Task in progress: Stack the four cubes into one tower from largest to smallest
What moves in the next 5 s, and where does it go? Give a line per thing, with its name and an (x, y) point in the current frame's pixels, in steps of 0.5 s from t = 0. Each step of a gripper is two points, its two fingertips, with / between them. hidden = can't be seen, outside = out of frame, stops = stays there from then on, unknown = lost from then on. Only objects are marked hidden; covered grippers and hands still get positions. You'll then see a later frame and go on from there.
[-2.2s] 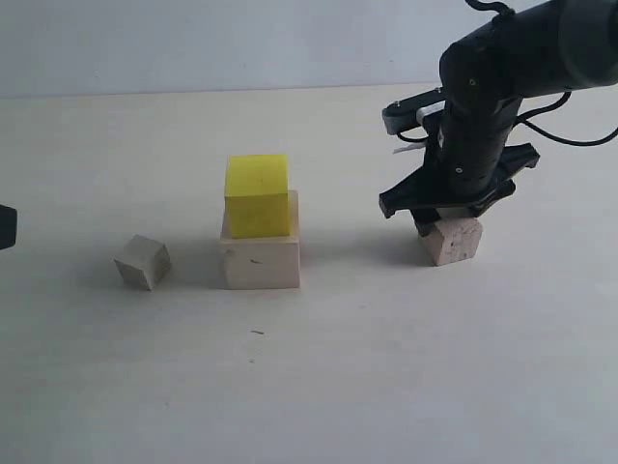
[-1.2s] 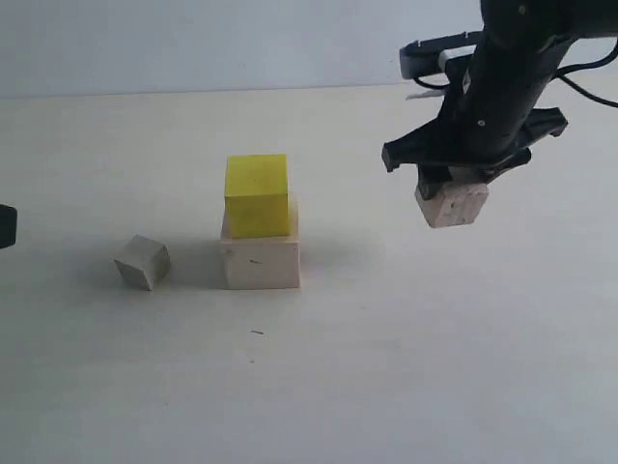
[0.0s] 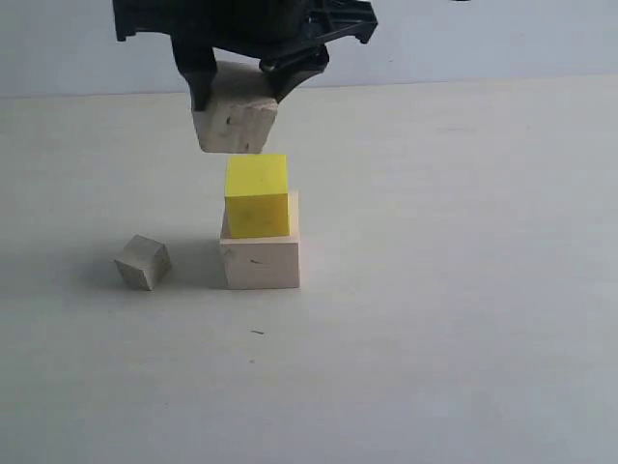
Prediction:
medium wooden cube: (235, 107) (247, 99) (259, 90) (255, 93) (248, 99) (243, 106) (250, 121) (257, 136) (263, 144) stops
robot's right gripper: (196, 97)/(266, 97) (188, 90)/(255, 90) (222, 80)/(284, 74) (202, 94)/(266, 96) (208, 112)/(269, 112) (216, 102)/(280, 102) (226, 131)/(287, 128) (229, 138)/(289, 135) (229, 137)/(289, 136) (233, 134)/(294, 133) (227, 137)/(288, 138)

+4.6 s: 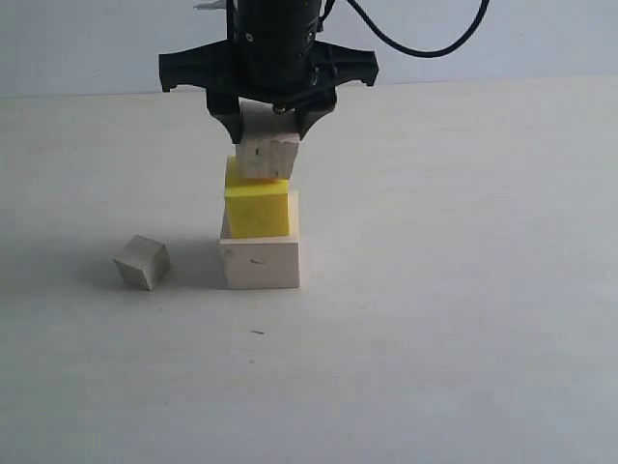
medium wooden cube: (267, 140) (264, 143) (260, 146) (261, 157) (257, 158) (253, 158) stops
robot's left gripper: outside outside outside outside outside outside outside outside (77, 242)/(78, 242) (119, 222)/(129, 226) (114, 236)/(168, 261)
robot's right gripper: (235, 133)/(295, 132) (227, 137)/(288, 138) (227, 137)/(288, 138) (223, 137)/(291, 138) (211, 143)/(281, 146) (210, 143)/(280, 147) (229, 58)/(296, 60) outside (491, 51)/(492, 50) outside outside

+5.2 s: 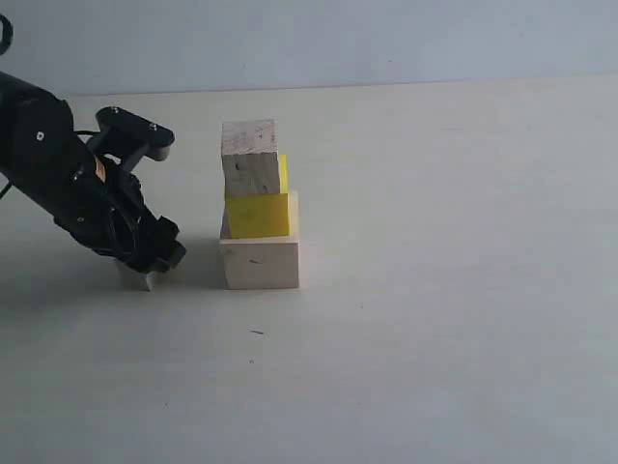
small wooden cube: (143, 262) (143, 262) (143, 262) (142, 262) (138, 263) (127, 264) (99, 253) (95, 155) (123, 37) (231, 45) (242, 78)
robot's left gripper: (121, 238)/(172, 266) (134, 249)/(182, 277) (126, 224)/(175, 253) (124, 239)/(174, 266) (131, 247)/(181, 272) (143, 250)/(175, 267) (98, 238)/(134, 254) (103, 138)/(124, 141) (130, 8)/(140, 12) (238, 7)/(247, 32) (249, 44)/(258, 66)

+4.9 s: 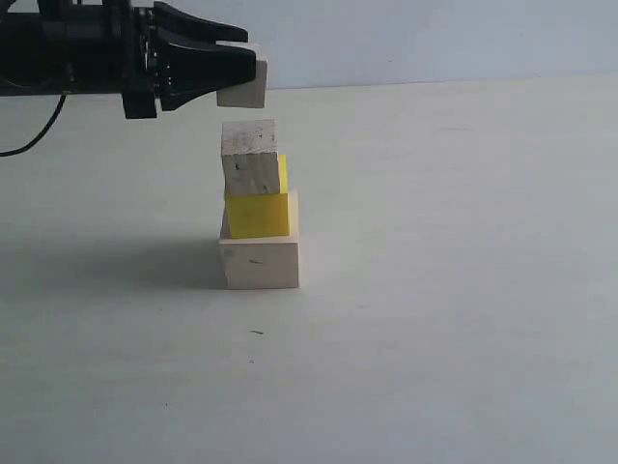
small wooden cube: (241, 76) (244, 85) (253, 102) (257, 109) (260, 111) (246, 107) (236, 99) (245, 98) (250, 100) (250, 101) (252, 112)
robot's left gripper: (248, 41)/(257, 64) (252, 54)/(260, 77) (262, 75)/(270, 96) (272, 84)/(279, 106) (272, 85)/(278, 109) (264, 84)/(269, 110) (246, 63)/(253, 88) (252, 66)/(258, 92) (260, 69)/(266, 95) (258, 70)/(265, 96) (262, 82)/(269, 109)

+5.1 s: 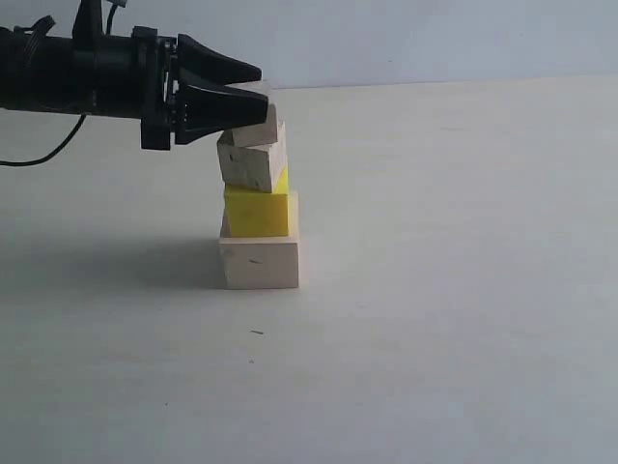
robot's left gripper: (262, 79)/(269, 109) (258, 53)/(266, 89) outside (145, 22)/(145, 22) (161, 89)/(161, 89) (167, 112)/(168, 112) (186, 152)/(186, 152) (186, 151)/(186, 150) (197, 143)/(197, 143) (199, 141)/(199, 141) (206, 159)/(207, 158)
robot's right gripper: outside outside (595, 155)/(595, 155) (395, 142)/(395, 142) (435, 121)/(435, 121) (394, 129)/(395, 130) (350, 138)/(350, 138) (330, 144)/(330, 144) (315, 131)/(315, 131) (307, 129)/(308, 129) (314, 130)/(314, 130)

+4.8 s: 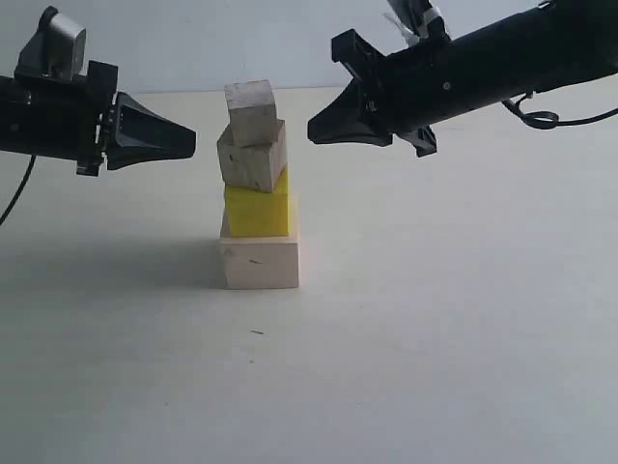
robot's left gripper: (198, 144)/(198, 143) (211, 163)/(211, 162) (214, 159)/(214, 158) (225, 164)/(226, 164) (226, 164)/(226, 164) (226, 164)/(226, 164) (226, 164)/(226, 164) (226, 164)/(226, 164) (219, 162)/(219, 162) (214, 161)/(214, 160) (217, 141)/(217, 141)
robot's right gripper: (308, 134)/(308, 134) (316, 142)/(316, 142) (312, 140)/(312, 141) (310, 141)/(310, 141) (307, 141)/(308, 141) (298, 139)/(298, 139) (289, 136)/(289, 136) (279, 142)/(279, 143) (285, 147)/(286, 147) (290, 147)/(290, 147) (290, 150)/(290, 150)

